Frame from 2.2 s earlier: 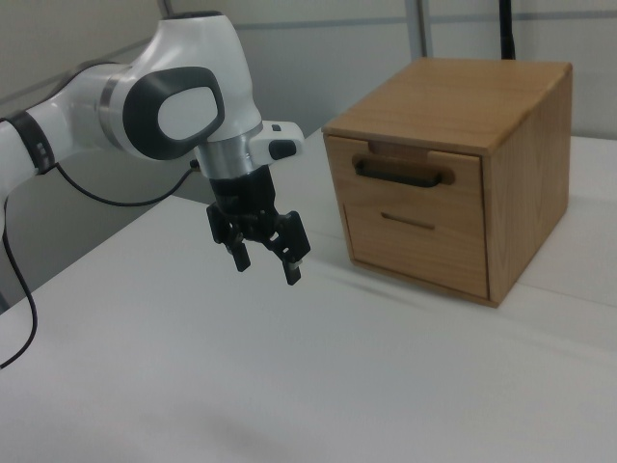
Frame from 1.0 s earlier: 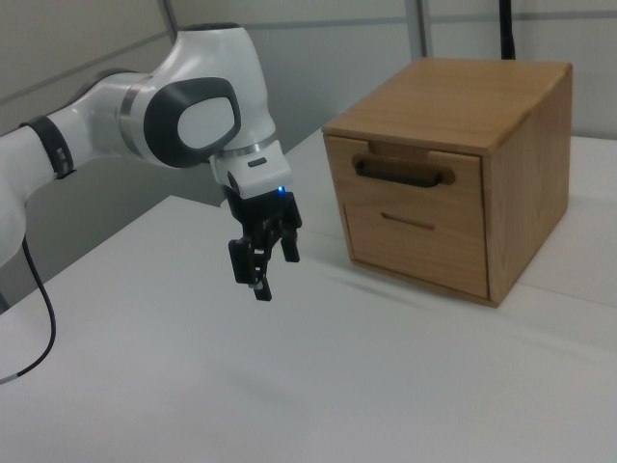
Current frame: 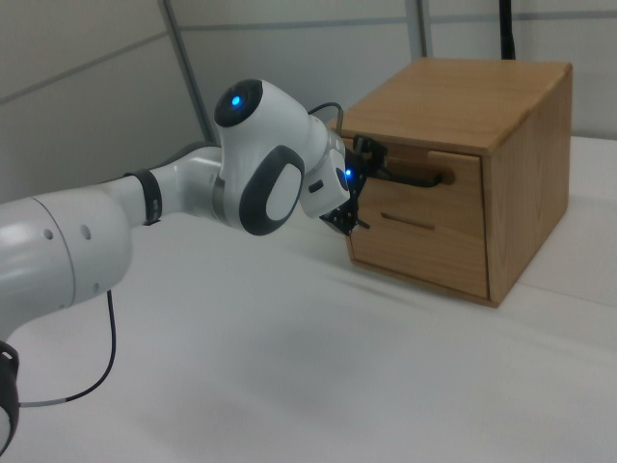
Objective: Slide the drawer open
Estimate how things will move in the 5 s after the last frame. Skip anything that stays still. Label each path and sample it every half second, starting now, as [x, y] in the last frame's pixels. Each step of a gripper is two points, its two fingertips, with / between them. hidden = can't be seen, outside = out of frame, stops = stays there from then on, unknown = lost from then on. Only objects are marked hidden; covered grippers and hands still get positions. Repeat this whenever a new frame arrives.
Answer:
wooden drawer with black handle: [444, 152] [444, 152] [444, 152] [444, 152] [433, 164] [421, 176] [406, 191] [389, 208] [372, 225] [368, 229] [364, 232]
gripper: [366, 225]/[387, 178] [390, 208]/[404, 162] [392, 191]/[396, 173] [390, 184]/[392, 175] [381, 193]/[383, 184] [360, 214]/[362, 205] [342, 234]/[345, 225] [329, 265]/[333, 256] [302, 277]/[307, 269] [286, 279]/[293, 272] [262, 288]/[289, 258]

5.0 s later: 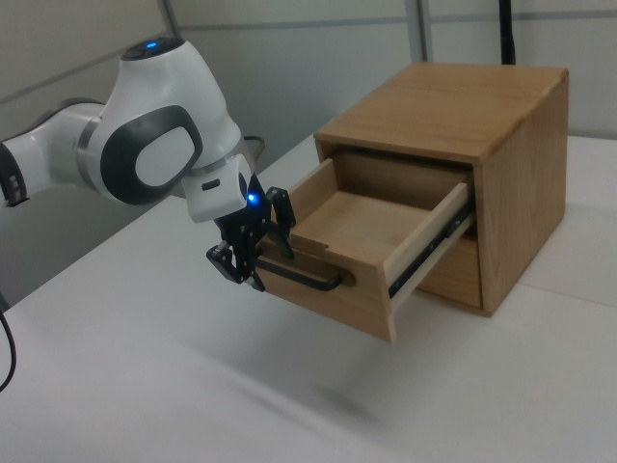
gripper: [262, 288]/[289, 258] [254, 292]/[276, 249] [263, 294]/[254, 258] [283, 292]/[250, 271] [279, 312]/[241, 295] [280, 310]/[242, 292] [278, 305]/[239, 285] [285, 298]/[247, 279] stops

